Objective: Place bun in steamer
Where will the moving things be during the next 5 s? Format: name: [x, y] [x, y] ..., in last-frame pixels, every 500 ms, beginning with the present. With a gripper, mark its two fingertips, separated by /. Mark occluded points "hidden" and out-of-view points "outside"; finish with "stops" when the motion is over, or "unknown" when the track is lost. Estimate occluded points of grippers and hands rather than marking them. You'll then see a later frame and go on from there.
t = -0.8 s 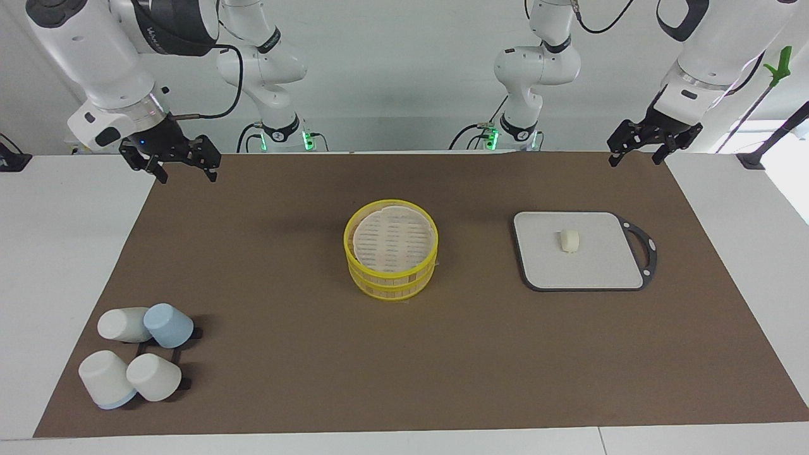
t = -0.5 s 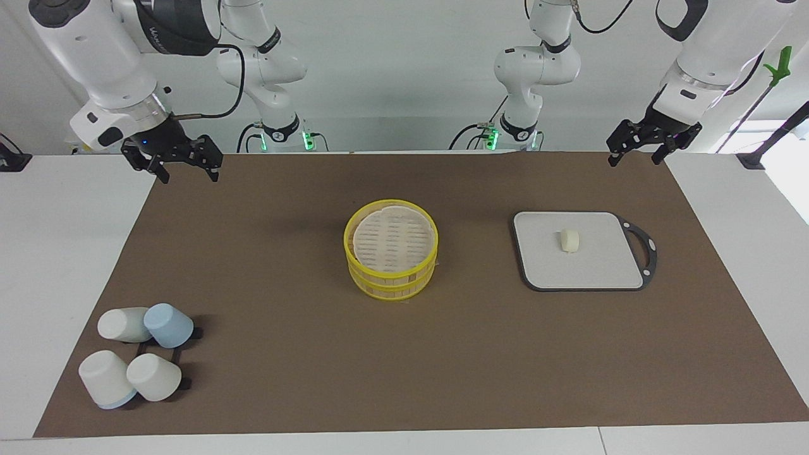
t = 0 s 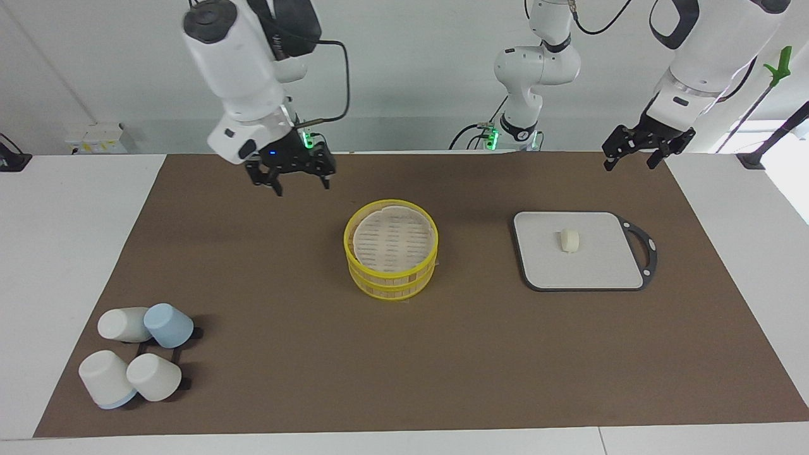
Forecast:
small white bun: [569, 240] [569, 240] [569, 240] [569, 240] [574, 235] [544, 226] [426, 229] [396, 244] [392, 248] [392, 248] hidden
yellow steamer tier with white liner: [391, 241] [391, 241] [391, 241] [391, 241] [356, 236] [261, 213] [223, 216] [221, 215] [228, 216] [281, 214] [343, 222]
robot's left gripper: [610, 169]/[649, 166] [573, 209]/[608, 210] [553, 234]/[586, 237] [557, 241]/[576, 243] [570, 238]/[576, 239] [540, 226]/[547, 225] [417, 229]/[424, 228] [386, 246]/[394, 245] [379, 252]/[403, 247] [435, 240]/[468, 230] [549, 202]/[587, 197]
robot's right gripper: [283, 193]/[326, 187] [406, 213]/[444, 209] [410, 243]/[445, 240] [423, 243]/[447, 241] [427, 240]/[431, 239] [317, 203]/[321, 202] [273, 204]/[276, 203] [275, 203]/[278, 202] [276, 204]/[279, 203] [285, 208]/[288, 207] [415, 204]/[418, 204]

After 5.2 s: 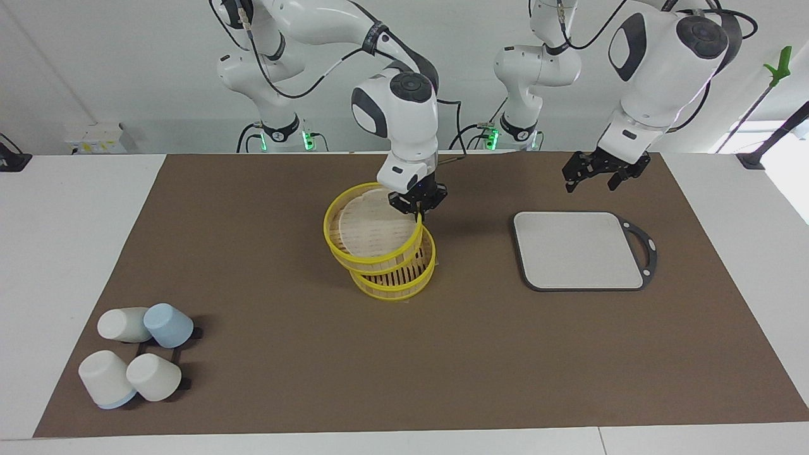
yellow steamer tier with white liner: [373, 229] [387, 236] stops
robot's left gripper: [573, 189]/[612, 186] [583, 173]/[623, 172] [588, 170]/[628, 169] [593, 169]/[633, 167] stops
robot's right gripper: [418, 222]/[421, 221] [431, 230]/[434, 229] [431, 237]/[434, 237] [434, 241]/[437, 240] [434, 243]/[438, 242] [431, 245]/[445, 243] [412, 232]/[433, 229] [303, 181]/[345, 183] [246, 176]/[289, 177] [213, 185]/[257, 183] [184, 190]/[228, 190]

